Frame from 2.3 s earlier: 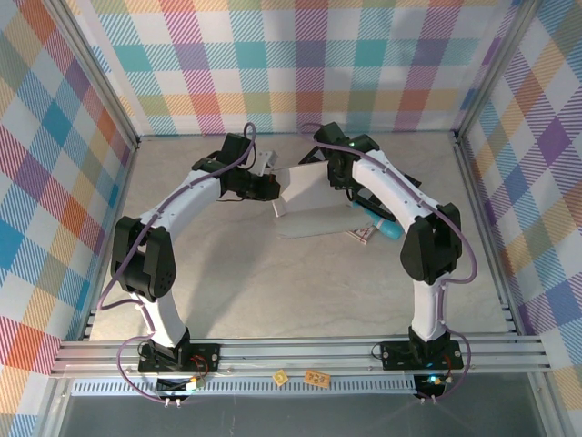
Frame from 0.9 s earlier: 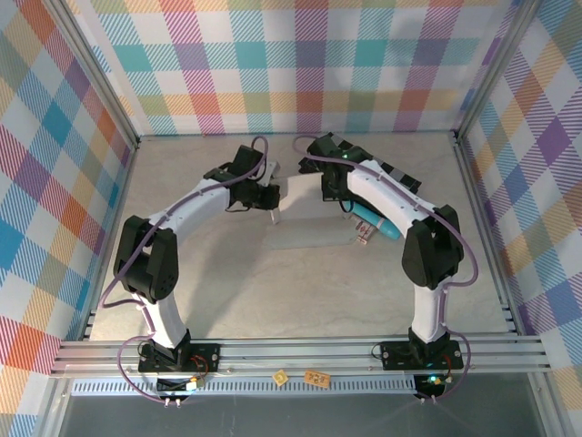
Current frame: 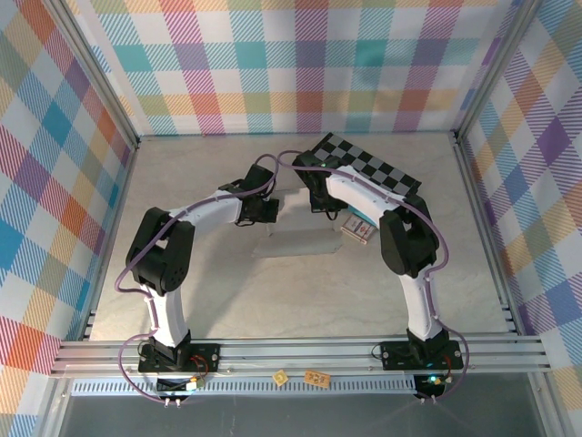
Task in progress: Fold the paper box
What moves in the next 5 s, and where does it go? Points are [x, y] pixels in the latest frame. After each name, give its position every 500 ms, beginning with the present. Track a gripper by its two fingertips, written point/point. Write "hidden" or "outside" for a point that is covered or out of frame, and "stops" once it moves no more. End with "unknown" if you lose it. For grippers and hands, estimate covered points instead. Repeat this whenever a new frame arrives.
robot's left gripper: [267, 214]/[268, 214] [265, 212]/[265, 212] [263, 214]/[263, 214] [257, 217]/[258, 217] [254, 219]/[263, 219] [255, 217]/[263, 216] [263, 213]/[264, 213] [261, 214]/[261, 214] [254, 220]/[264, 220] [258, 224]/[267, 224] [264, 224]/[264, 224]

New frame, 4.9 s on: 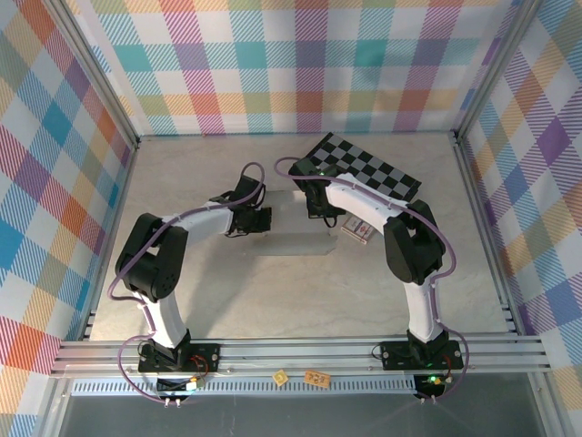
robot's left gripper: [264, 224]/[264, 224] [259, 225]/[263, 224] [256, 212]/[270, 210] [259, 216]/[267, 215] [264, 216]/[264, 216] [254, 210]/[268, 209] [242, 157]/[260, 153] [236, 163]/[254, 158] [241, 187]/[259, 184] [250, 197]/[267, 196] [259, 194]/[264, 194]
robot's right gripper: [331, 210]/[331, 210] [329, 210]/[330, 210] [330, 210]/[331, 210] [330, 210]/[331, 210] [330, 210]/[330, 210] [329, 213]/[330, 213] [323, 218]/[324, 218] [314, 238]/[314, 239] [304, 247]/[306, 253] [304, 230]/[310, 246] [326, 200]/[331, 209]

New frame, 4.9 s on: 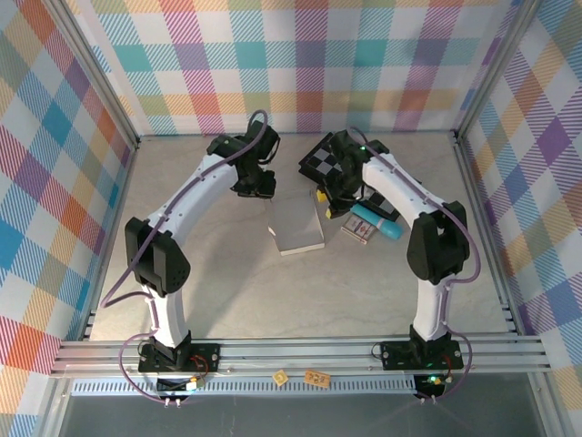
white paper box: [294, 223] [283, 227] [288, 232] [292, 236] [292, 236] [292, 236] [292, 236] [292, 235] [292, 233] [291, 231] [286, 224]
robot's left gripper: [258, 194]/[266, 194] [262, 189]/[262, 189] [278, 198]/[278, 198] [286, 198]/[287, 203] [262, 170]/[278, 181] [228, 234]/[244, 236] [242, 226]/[253, 229] [249, 228]/[253, 229] [250, 229]/[254, 230] [251, 227]/[253, 227] [248, 218]/[248, 218]
robot's right gripper: [322, 202]/[328, 214] [325, 191]/[333, 198] [333, 200]/[344, 206] [338, 209]/[352, 208] [329, 210]/[342, 203] [325, 214]/[335, 206] [325, 216]/[333, 209] [324, 209]/[331, 204] [319, 210]/[325, 204] [320, 208]/[321, 207] [315, 203]/[315, 203]

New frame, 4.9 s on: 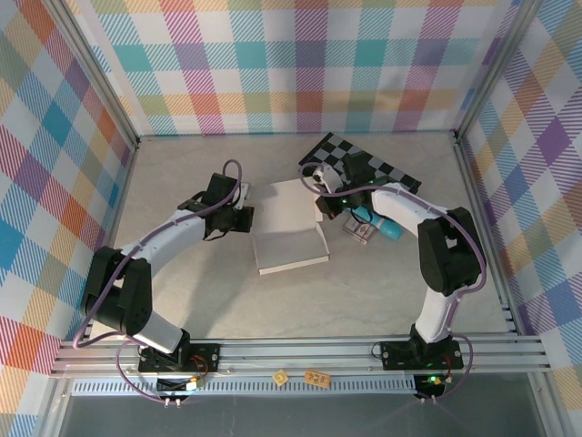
white paper box: [287, 226] [283, 216] [282, 219] [282, 218] [283, 217] [283, 216] [288, 223] [292, 225] [295, 224] [298, 224] [300, 225]
robot's left gripper: [249, 220]/[249, 220] [247, 207]/[247, 207] [246, 209]/[246, 209] [246, 210]/[246, 210] [250, 209]/[250, 209] [253, 213]/[253, 213] [257, 217]/[257, 217] [260, 217]/[260, 217] [263, 216]/[263, 216] [266, 217]/[266, 217] [267, 219]/[267, 219]
robot's right gripper: [317, 205]/[317, 205] [311, 197]/[311, 197] [311, 201]/[311, 200] [309, 197]/[310, 197] [311, 198]/[312, 198] [313, 203]/[314, 203] [316, 210]/[322, 210] [309, 224]/[324, 225] [314, 214]/[332, 217] [322, 179]/[330, 191] [314, 191]/[318, 205]

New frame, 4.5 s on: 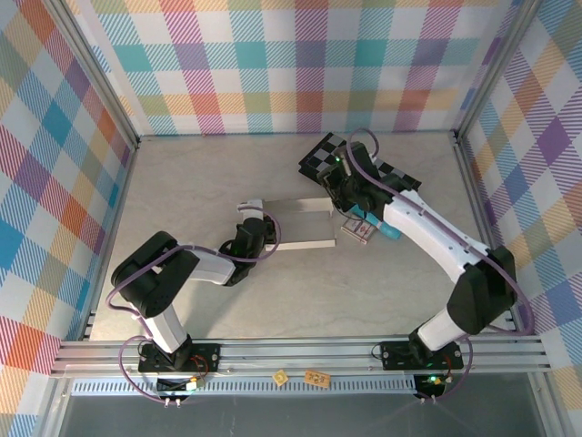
robot's left gripper: [266, 217]/[266, 217] [267, 219]/[267, 219] [268, 218]/[268, 218] [268, 218]/[268, 218] [260, 234]/[270, 234] [240, 226]/[256, 222] [258, 229]/[267, 220] [267, 233]/[274, 225] [264, 244]/[272, 237] [269, 242]/[275, 237] [271, 241]/[274, 239]
robot's right gripper: [322, 179]/[330, 192] [314, 191]/[318, 205] [313, 195]/[316, 207] [313, 204]/[314, 208] [317, 218]/[317, 220] [315, 220]/[316, 222] [316, 227]/[317, 230] [315, 231]/[316, 233] stops

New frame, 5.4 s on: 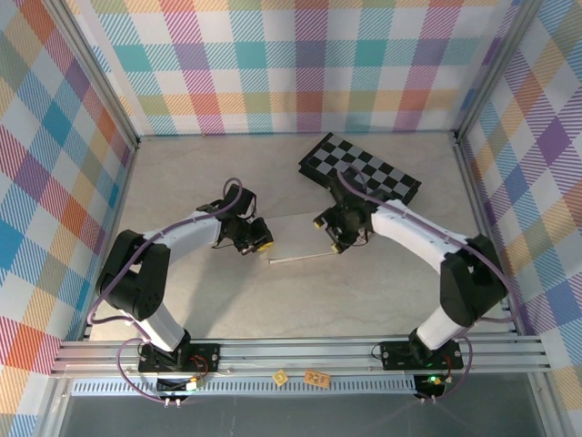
robot's left gripper: [269, 245]/[271, 244] [269, 243]/[271, 242] [267, 243]/[271, 241] [261, 244]/[270, 240] [258, 236]/[266, 231] [264, 241]/[268, 239] stops
robot's right gripper: [320, 227]/[333, 244] [334, 221]/[347, 228] [331, 230]/[343, 236] [329, 234]/[338, 238] [328, 234]/[336, 239] [326, 235]/[335, 239] [326, 235]/[332, 238] [325, 235]/[329, 237] [327, 236]/[328, 236] [320, 232]/[331, 238] [321, 223]/[334, 233]

